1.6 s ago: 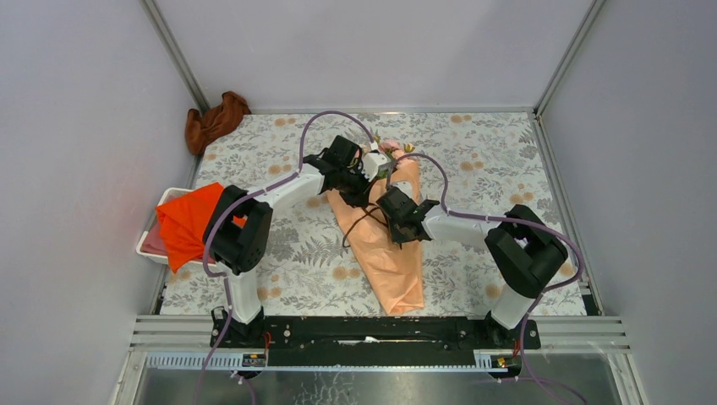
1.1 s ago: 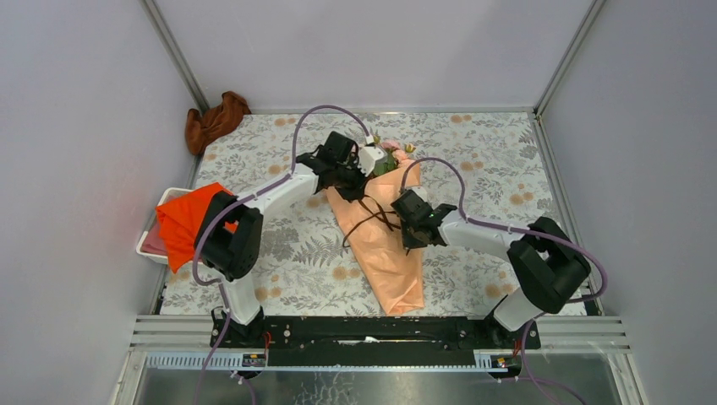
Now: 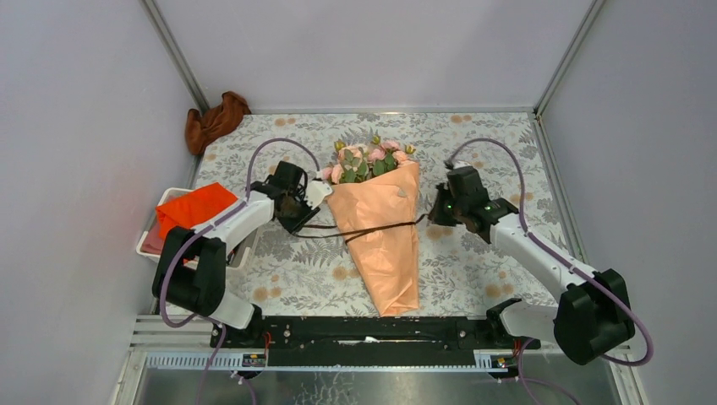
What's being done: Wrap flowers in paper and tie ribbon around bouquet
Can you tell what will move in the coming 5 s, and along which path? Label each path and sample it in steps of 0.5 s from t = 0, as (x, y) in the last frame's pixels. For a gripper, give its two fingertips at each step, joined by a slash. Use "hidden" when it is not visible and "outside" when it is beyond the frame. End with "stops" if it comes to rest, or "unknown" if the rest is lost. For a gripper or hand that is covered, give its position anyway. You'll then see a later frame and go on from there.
flower bouquet in peach paper: (378, 217) (378, 217) (378, 217) (378, 217) (378, 217) (378, 217) (378, 217) (379, 215) (380, 210) (389, 206) (393, 208)
dark brown ribbon: (361, 230) (359, 231) (356, 232) (356, 232) (356, 232) (357, 231) (361, 226) (369, 218) (380, 218) (387, 220) (377, 223)
robot's left gripper: (295, 221)/(301, 229) (371, 191)/(378, 215) (392, 197)/(392, 197) (387, 192)/(387, 192) (382, 189)/(383, 191) (301, 207)/(320, 218) (304, 227)/(306, 229) (296, 219)/(296, 219) (276, 214)/(276, 214) (261, 211)/(261, 211) (279, 204)/(282, 209)
robot's right gripper: (430, 215)/(430, 215) (392, 191)/(392, 191) (388, 184)/(388, 184) (384, 210)/(402, 201) (373, 204)/(373, 204) (374, 204)/(374, 204) (372, 202)/(372, 202) (376, 184)/(376, 184) (442, 206)/(442, 206) (475, 223)/(475, 223) (444, 225)/(444, 225)

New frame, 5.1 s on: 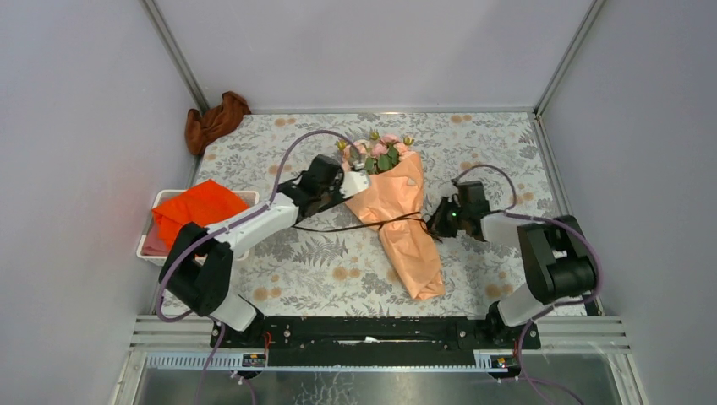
flower bouquet in peach paper: (394, 208) (376, 209) (358, 210) (347, 209) (357, 204) (371, 199) stops
dark brown ribbon: (374, 224) (366, 221) (357, 218) (353, 215) (363, 216) (374, 220) (373, 220) (371, 220) (370, 221) (380, 228) (381, 229)
robot's left gripper: (321, 186)/(327, 198) (360, 226)/(360, 237) (291, 198)/(301, 219) (295, 202)/(300, 215) (276, 208)/(276, 208) (275, 205)/(275, 205) (275, 205)/(275, 205) (329, 182)/(329, 182) (349, 198)/(349, 198) (347, 203)/(347, 203) (345, 202)/(345, 202)
robot's right gripper: (422, 228)/(422, 228) (365, 228)/(365, 228) (367, 201)/(367, 201) (367, 205)/(367, 205) (445, 210)/(445, 210) (474, 236)/(474, 236) (477, 238)/(477, 238) (449, 230)/(449, 230) (415, 254)/(425, 255) (365, 210)/(379, 198) (349, 206)/(356, 199)

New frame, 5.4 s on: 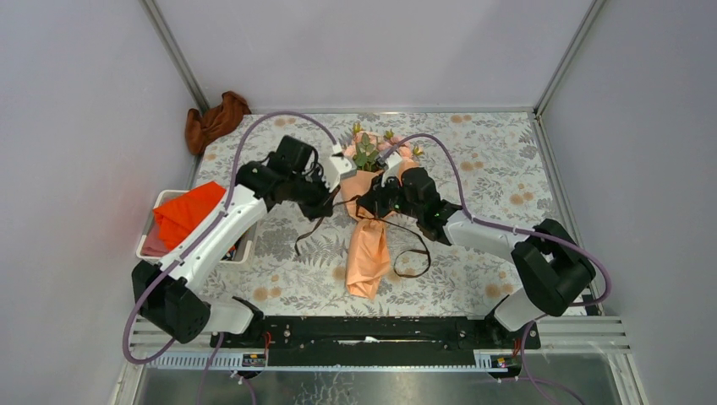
robot's left gripper: (333, 214)/(333, 214) (317, 215)/(321, 220) (331, 202)/(341, 217) (343, 204)/(352, 223) (359, 210)/(361, 213) (360, 211)/(362, 214) (358, 205)/(363, 212) (364, 211)/(364, 211) (364, 219)/(364, 219) stops
robot's right gripper: (357, 200)/(357, 200) (363, 207)/(363, 207) (358, 208)/(358, 208) (358, 209)/(358, 209) (357, 207)/(357, 207) (357, 207)/(357, 207) (358, 210)/(358, 210) (361, 214)/(365, 214) (404, 240)/(418, 241) (394, 257)/(404, 258) (410, 219)/(410, 219)

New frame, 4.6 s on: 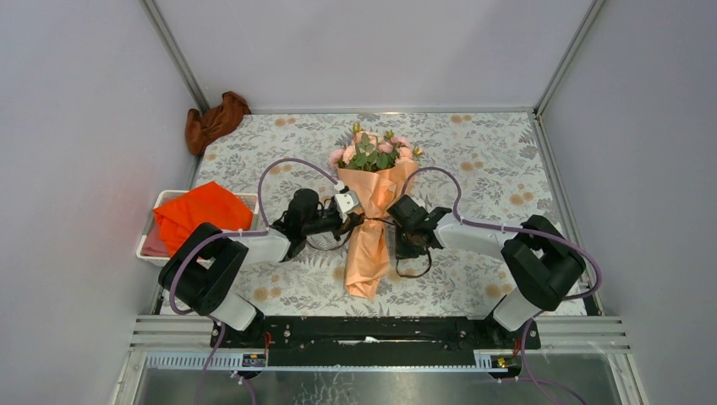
dark brown ribbon: (383, 234) (379, 223) (374, 208) (365, 209) (361, 209) (367, 209) (370, 209) (356, 207) (342, 213) (342, 219) (342, 219)
robot's right gripper: (398, 256)/(399, 256) (394, 181)/(394, 181) (328, 148)/(329, 147) (375, 186)/(390, 173) (369, 214)/(375, 195) (383, 176)/(393, 171) (386, 182)/(386, 182) (367, 172)/(367, 172) (344, 196)/(353, 187) (372, 237)/(373, 217) (362, 235)/(362, 219)

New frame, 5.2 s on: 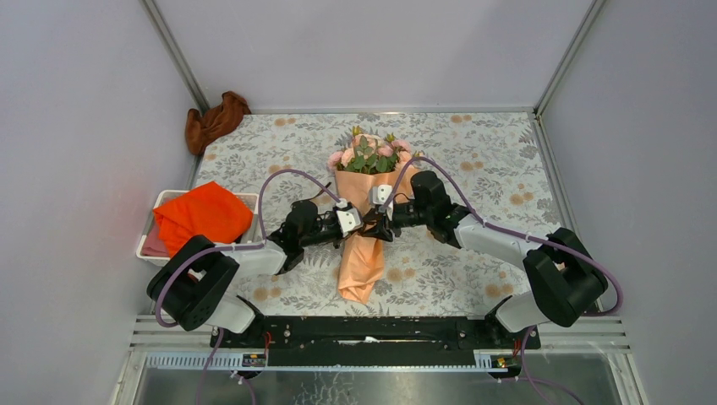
dark brown ribbon: (342, 219) (341, 222) (341, 226) (341, 226) (340, 226) (339, 227) (344, 236) (361, 248) (370, 252) (362, 248) (361, 247)
robot's left gripper: (366, 225)/(366, 225) (360, 214)/(366, 234) (301, 200)/(301, 216) (295, 200)/(290, 214) (294, 205)/(293, 208) (296, 221)/(296, 221) (354, 269)/(354, 269) (394, 279)/(394, 279) (392, 273)/(389, 284) (348, 214)/(349, 220) (352, 207)/(358, 218)
robot's right gripper: (361, 234)/(361, 221) (362, 224)/(362, 224) (363, 223)/(363, 223) (363, 223)/(363, 223) (364, 225)/(364, 225) (363, 223)/(363, 223) (362, 214)/(362, 214) (365, 210)/(365, 210) (365, 212)/(365, 212) (358, 212)/(358, 212) (352, 209)/(352, 209)

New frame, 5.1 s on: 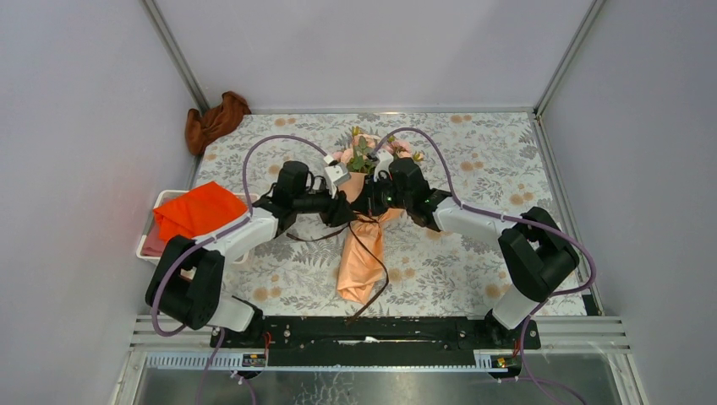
robot's right gripper: (352, 207)/(352, 207) (353, 205)/(353, 205) (353, 208)/(361, 204) (363, 218)/(368, 214) (365, 218)/(365, 218) (363, 237)/(366, 234) (373, 206)/(375, 205) (363, 224)/(363, 224) (357, 226)/(358, 225) stops

